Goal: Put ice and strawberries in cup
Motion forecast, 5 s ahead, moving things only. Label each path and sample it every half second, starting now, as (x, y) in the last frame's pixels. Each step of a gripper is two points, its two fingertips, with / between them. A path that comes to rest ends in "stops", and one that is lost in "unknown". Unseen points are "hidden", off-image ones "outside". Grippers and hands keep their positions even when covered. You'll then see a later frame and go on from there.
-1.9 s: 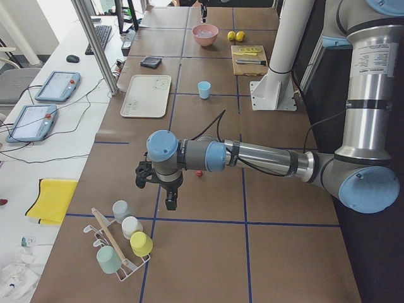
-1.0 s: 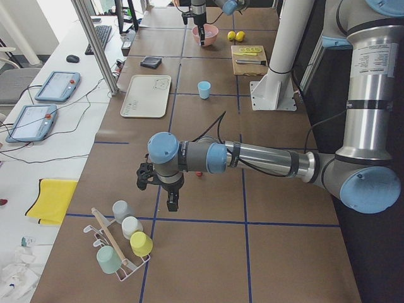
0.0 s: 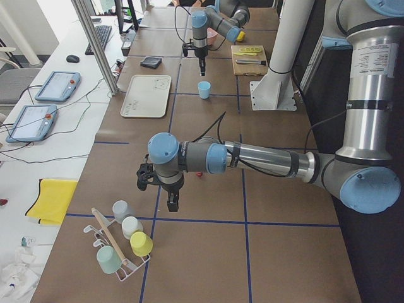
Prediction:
robot's left gripper: (176, 207)/(178, 185) (176, 207)/(178, 185) (176, 207)/(178, 185) (176, 207)/(178, 185) (176, 206)/(178, 184) (177, 192)/(179, 172) (186, 179)/(186, 161) (192, 174)/(190, 158) (199, 174)/(197, 159) (199, 177)/(197, 162) (198, 178)/(196, 163)
robot's right gripper: (204, 77)/(204, 75) (204, 83)/(204, 80) (204, 84)/(204, 81) (205, 85)/(204, 80) (204, 84)/(203, 78) (196, 67)/(196, 59) (191, 45)/(190, 37) (187, 30)/(185, 23) (186, 22)/(184, 15) stops

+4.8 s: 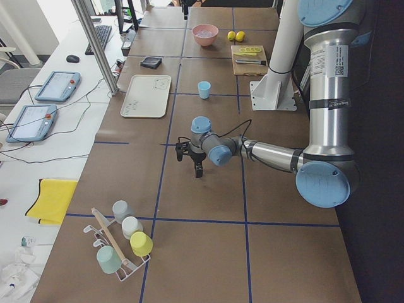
robot's left gripper: (198, 178)/(196, 163) (198, 178)/(196, 164) (199, 179)/(197, 165) (199, 179)/(198, 167) (200, 177)/(199, 171) (206, 169)/(205, 164) (204, 154)/(203, 149) (197, 128)/(196, 123) (197, 107)/(196, 103) (201, 95)/(200, 91) (204, 87)/(203, 84)
robot's right gripper: (187, 20)/(185, 13) (187, 20)/(185, 13) (187, 20)/(185, 13) (187, 20)/(185, 13) (187, 20)/(185, 13) (187, 19)/(185, 12) (187, 14)/(186, 7) (193, 7)/(191, 1) (194, 4)/outside stops

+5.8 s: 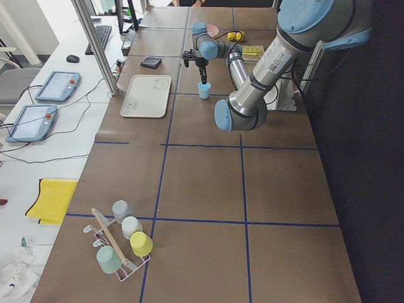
robot's left gripper: (205, 84)/(204, 81) (205, 84)/(204, 81) (206, 85)/(203, 76) (203, 87)/(201, 78) (196, 94)/(196, 84) (186, 104)/(188, 93) (171, 128)/(176, 116) (157, 165)/(164, 149) (161, 210)/(167, 188) (172, 226)/(177, 203) (174, 231)/(178, 208)

